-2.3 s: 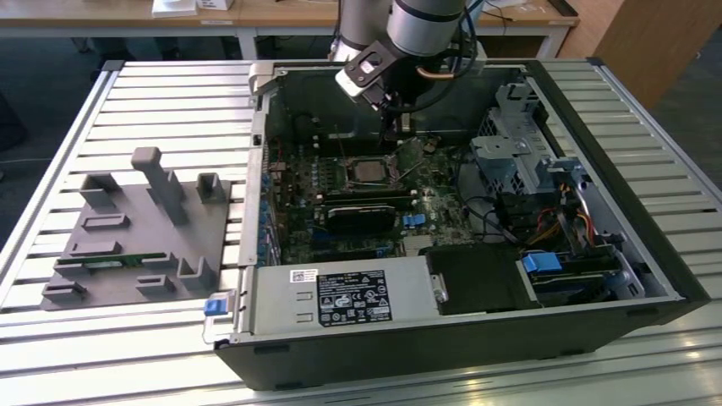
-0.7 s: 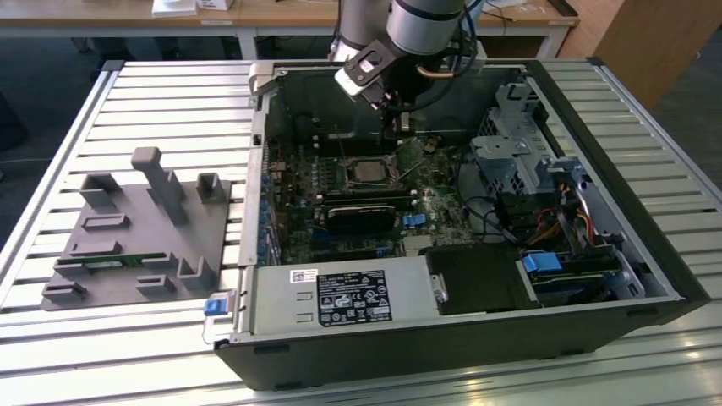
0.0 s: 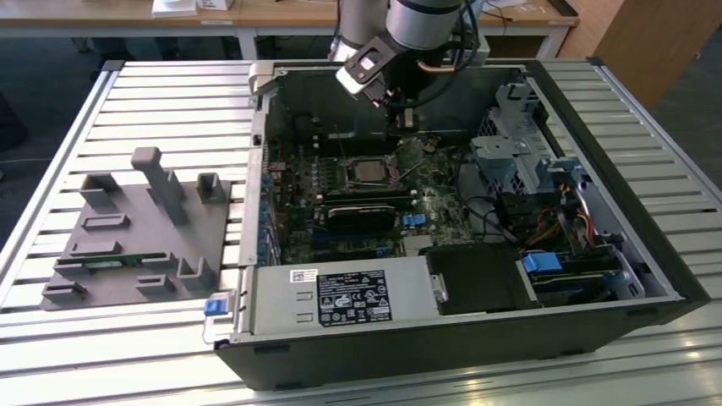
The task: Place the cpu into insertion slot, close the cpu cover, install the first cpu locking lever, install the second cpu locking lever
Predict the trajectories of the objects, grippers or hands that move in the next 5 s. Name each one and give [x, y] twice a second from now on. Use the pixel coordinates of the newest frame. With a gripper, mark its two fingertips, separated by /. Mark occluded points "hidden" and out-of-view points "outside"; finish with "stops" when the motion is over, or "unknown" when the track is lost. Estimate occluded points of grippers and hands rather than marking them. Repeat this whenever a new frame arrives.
gripper: [390, 150]/[390, 149] [392, 150]/[392, 149] [394, 149]/[394, 149] [398, 149]/[398, 149] [398, 150]/[398, 150] [400, 151]/[400, 150] [403, 151]/[403, 151] [404, 151]/[404, 151] [407, 151]/[407, 151] stops

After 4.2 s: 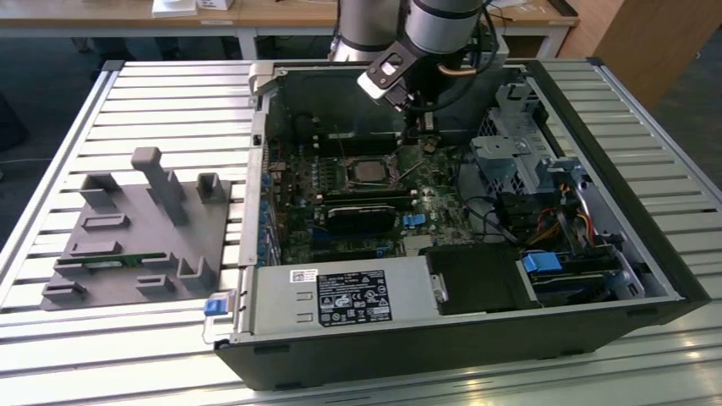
gripper: [408, 151]/[408, 151] [409, 151]/[409, 151] [412, 152]/[411, 151] [416, 151]/[416, 151] [419, 151]/[419, 151] [422, 151]/[422, 151] [423, 151]/[423, 151] stops

